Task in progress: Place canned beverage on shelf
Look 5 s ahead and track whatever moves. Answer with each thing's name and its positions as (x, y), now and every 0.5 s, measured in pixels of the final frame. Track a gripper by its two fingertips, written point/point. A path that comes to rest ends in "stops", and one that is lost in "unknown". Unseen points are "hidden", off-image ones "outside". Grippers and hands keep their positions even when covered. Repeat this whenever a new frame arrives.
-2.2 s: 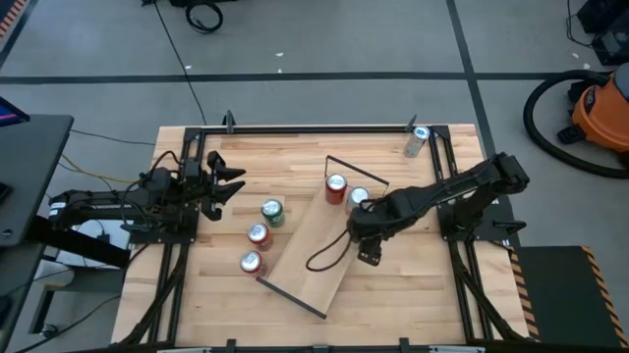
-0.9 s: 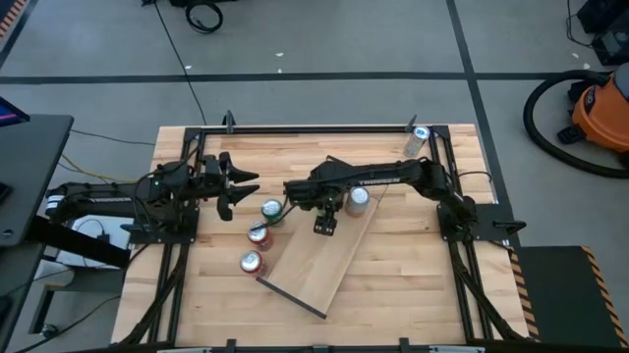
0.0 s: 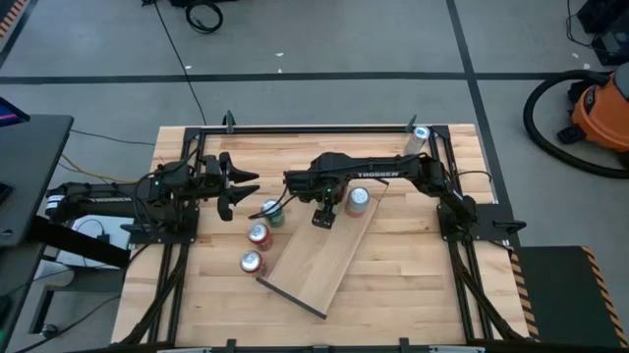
robot's left gripper: (259, 176)/(260, 187) (259, 176)/(260, 187) (259, 177)/(260, 187) (265, 187)/(265, 199) (277, 185)/(278, 197) (274, 189)/(273, 206) (274, 188)/(273, 204) (277, 189)/(273, 209) (281, 196)/(276, 217) (276, 197)/(270, 218) (277, 199)/(271, 219)
robot's right gripper: (328, 218)/(335, 197) (325, 209)/(331, 187) (324, 207)/(329, 183) (338, 207)/(341, 180) (361, 222)/(366, 196) (362, 224)/(368, 200) (358, 225)/(364, 201) (358, 225)/(365, 202) (361, 228)/(367, 205) (367, 243)/(372, 219) (372, 246)/(378, 224)

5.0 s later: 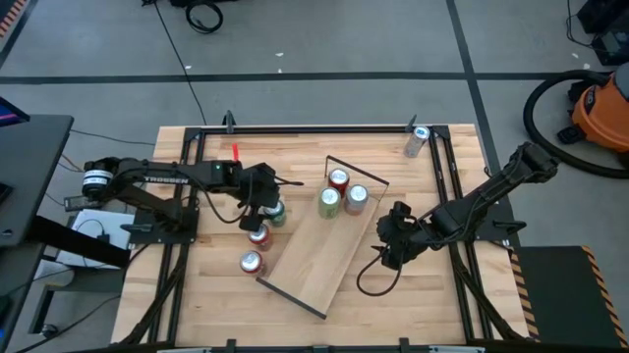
dark green can: (275, 213) (275, 213) (275, 213) (276, 216) (277, 218) (280, 214) (286, 213) (293, 210) (300, 211) (307, 224) (311, 220)
robot's left gripper: (277, 199)/(271, 219) (276, 200)/(270, 220) (277, 200)/(271, 220) (279, 203)/(272, 224) (279, 205)/(272, 223) (284, 200)/(277, 218) (289, 200)/(282, 219) (292, 197)/(285, 216) (301, 197)/(293, 217) (314, 212)/(305, 231) (316, 208)/(307, 226)

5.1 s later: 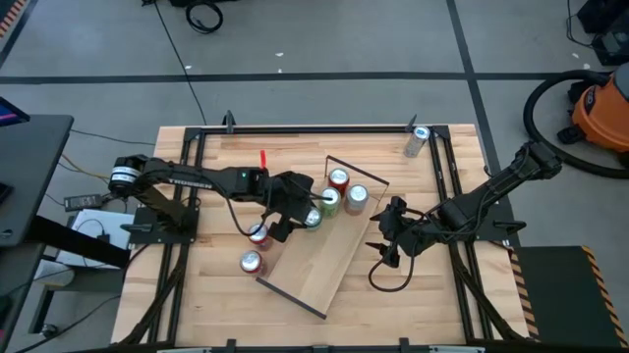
robot's left gripper: (316, 208)/(307, 226) (316, 207)/(307, 227) (317, 205)/(306, 228) (314, 204)/(303, 229) (294, 201)/(287, 228) (261, 209)/(259, 234) (257, 215)/(243, 238) (263, 223)/(238, 228) (270, 227)/(246, 226) (273, 232)/(248, 231) (272, 235)/(248, 235)

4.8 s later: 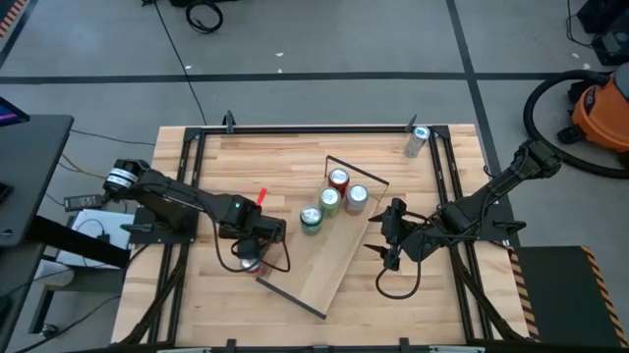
red can: (260, 236) (260, 236) (260, 236) hidden hidden hidden (287, 244) (301, 246) (318, 248) (333, 248) (340, 237)
robot's left gripper: (273, 235)/(248, 234) (272, 236)/(248, 236) (273, 237)/(249, 238) (271, 237)/(251, 238) (274, 232)/(255, 233) (284, 226)/(264, 229) (291, 230)/(274, 242) (298, 241)/(283, 258) (321, 242)/(307, 260) (334, 232)/(323, 253) (336, 224)/(326, 244)
robot's right gripper: (364, 245)/(369, 220) (364, 245)/(369, 220) (364, 245)/(369, 220) (364, 245)/(369, 220) (364, 245)/(369, 220) (364, 245)/(369, 220) (364, 245)/(368, 220) (363, 246)/(367, 221) (370, 253)/(373, 229) (387, 259)/(389, 235) (385, 254)/(389, 231)

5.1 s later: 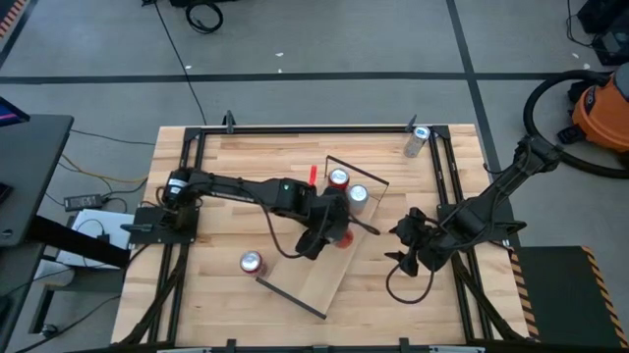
robot's right gripper: (385, 254)/(390, 231) (389, 255)/(394, 234) (386, 257)/(390, 235) (384, 260)/(388, 237) (384, 260)/(387, 238) (378, 254)/(382, 231) (353, 252)/(361, 230) (335, 252)/(344, 231) (330, 247)/(341, 226) stops

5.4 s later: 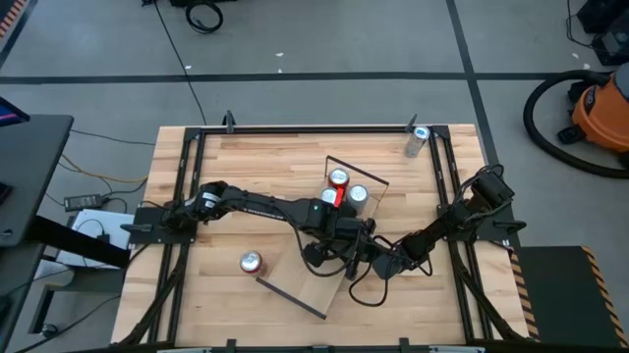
red can: hidden hidden hidden (340, 231) (339, 226) (337, 222) (336, 218) (338, 220) stops
robot's left gripper: (343, 228)/(328, 250) (342, 226)/(327, 250) (338, 219)/(324, 245) (336, 212)/(327, 239) (347, 220)/(338, 245) (342, 219)/(335, 243) (337, 213)/(330, 238) (337, 213)/(329, 238) (334, 214)/(327, 239) (345, 226)/(338, 249) (331, 228)/(325, 251)
robot's right gripper: (330, 247)/(339, 229) (330, 247)/(339, 229) (331, 246)/(340, 228) (339, 241)/(348, 223) (337, 235)/(347, 217) (334, 228)/(344, 211) (333, 229)/(342, 212) (334, 233)/(343, 214) (336, 239)/(345, 218) (344, 236)/(354, 215) (357, 242)/(363, 220)

